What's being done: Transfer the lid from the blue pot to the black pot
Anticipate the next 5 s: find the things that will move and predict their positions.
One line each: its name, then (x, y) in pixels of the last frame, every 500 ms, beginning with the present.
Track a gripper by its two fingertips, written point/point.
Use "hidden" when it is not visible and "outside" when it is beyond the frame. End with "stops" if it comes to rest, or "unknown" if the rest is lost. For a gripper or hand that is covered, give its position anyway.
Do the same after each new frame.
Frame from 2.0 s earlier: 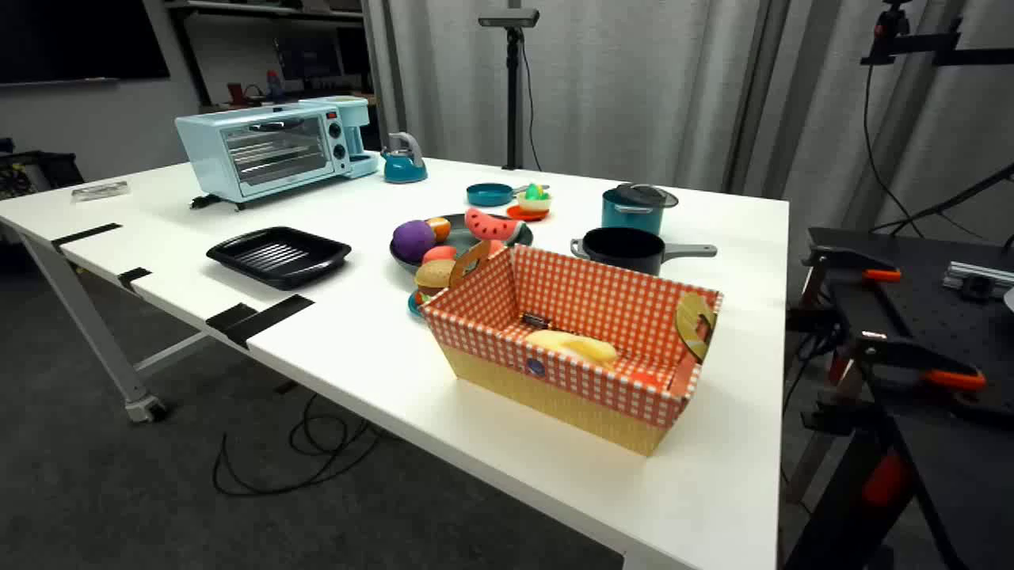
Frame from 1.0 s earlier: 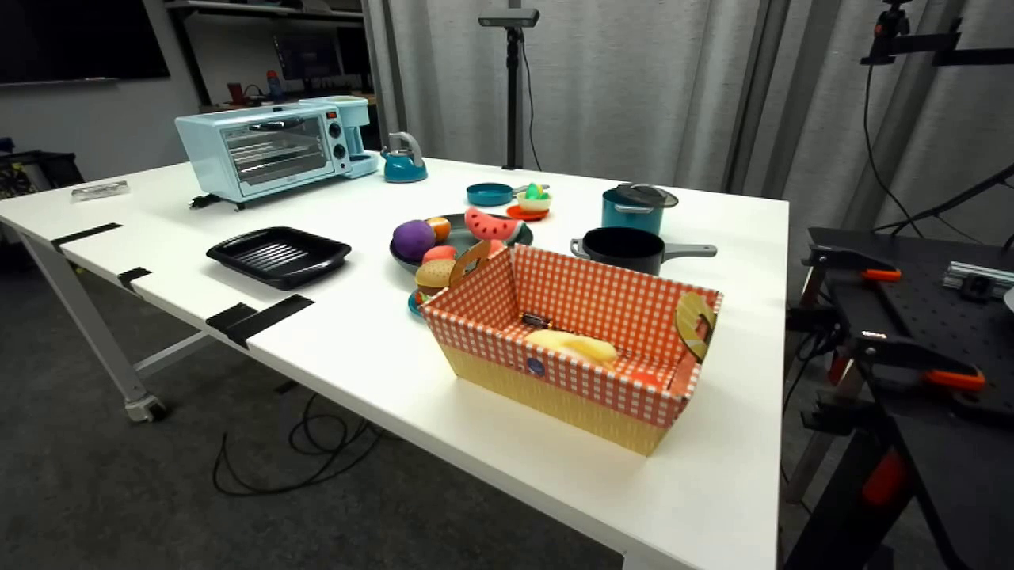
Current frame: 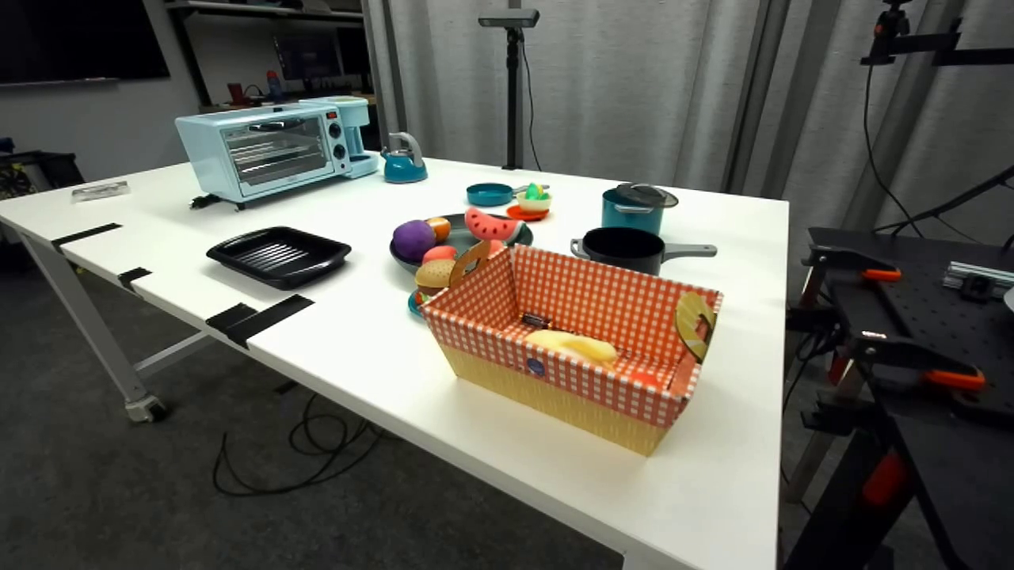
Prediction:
black robot gripper: outside (649, 30)/(665, 35) (655, 77)/(671, 75) (669, 110)/(680, 105) (677, 131)/(683, 125) (672, 156)/(677, 150) (662, 176)/(666, 169) (646, 189)/(648, 180) (637, 195)/(639, 185) (634, 195)/(637, 185) (643, 195)/(646, 186)

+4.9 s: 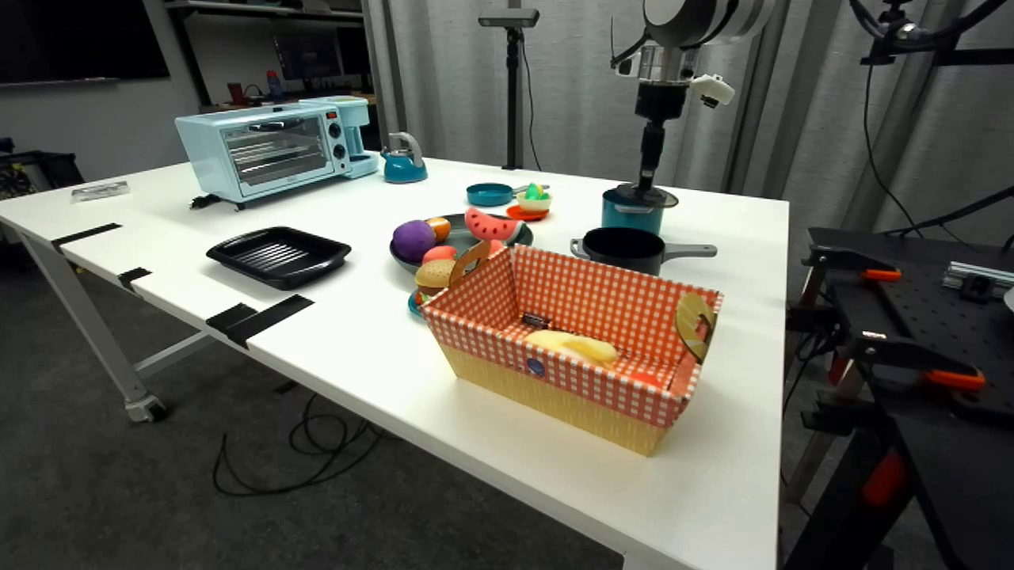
glass pot lid: (646, 195) (646, 196) (641, 189) (636, 180) (631, 178) (626, 193) (625, 213) (626, 229) (625, 234) stops
black robot gripper: (642, 195)/(645, 185) (651, 198)/(652, 191) (647, 189)/(648, 183) (642, 180)/(642, 173) (638, 176)/(637, 170) (634, 190)/(630, 184) (635, 209)/(628, 203) (640, 224)/(629, 216) (648, 228)/(628, 216) (656, 232)/(628, 217) (650, 214)/(624, 198)

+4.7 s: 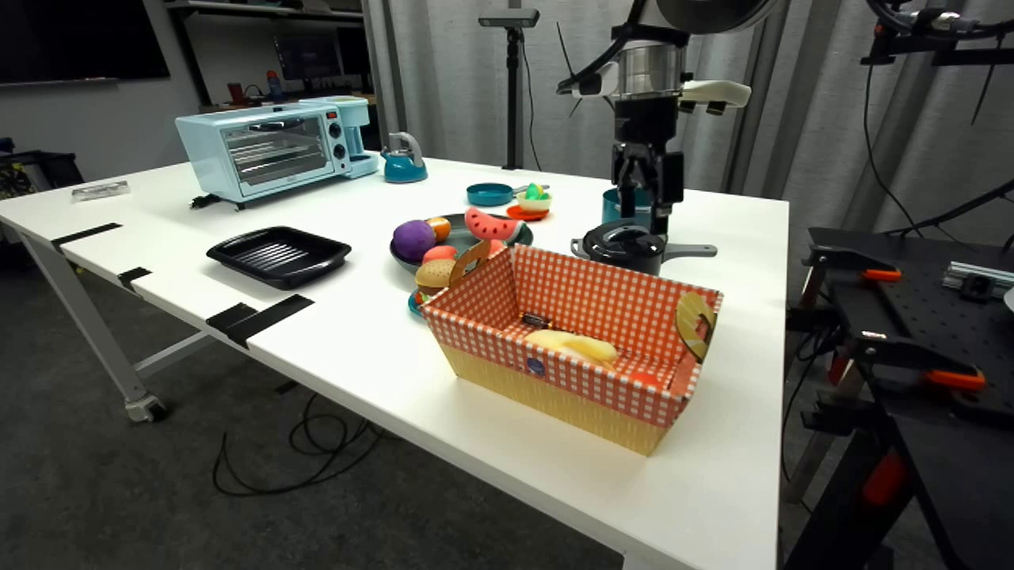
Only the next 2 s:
black robot gripper: (659, 234)/(627, 217) (642, 196)/(620, 181) (624, 157)/(613, 144) (623, 117)/(632, 110) (628, 103)/(641, 98)

